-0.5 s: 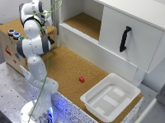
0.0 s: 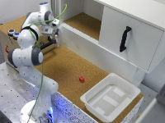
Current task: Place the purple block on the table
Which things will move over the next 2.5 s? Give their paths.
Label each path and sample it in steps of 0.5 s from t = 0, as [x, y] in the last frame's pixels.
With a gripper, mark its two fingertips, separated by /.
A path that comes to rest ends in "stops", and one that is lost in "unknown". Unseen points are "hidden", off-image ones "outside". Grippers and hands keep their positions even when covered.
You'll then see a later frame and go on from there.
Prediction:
purple block: hidden hidden hidden [86, 69] [91, 74] hidden
gripper: [56, 37]/[53, 37] [68, 47]/[65, 46] [81, 58]/[78, 57] [89, 65]/[85, 64] [94, 70]/[90, 69] [95, 72]/[92, 71]

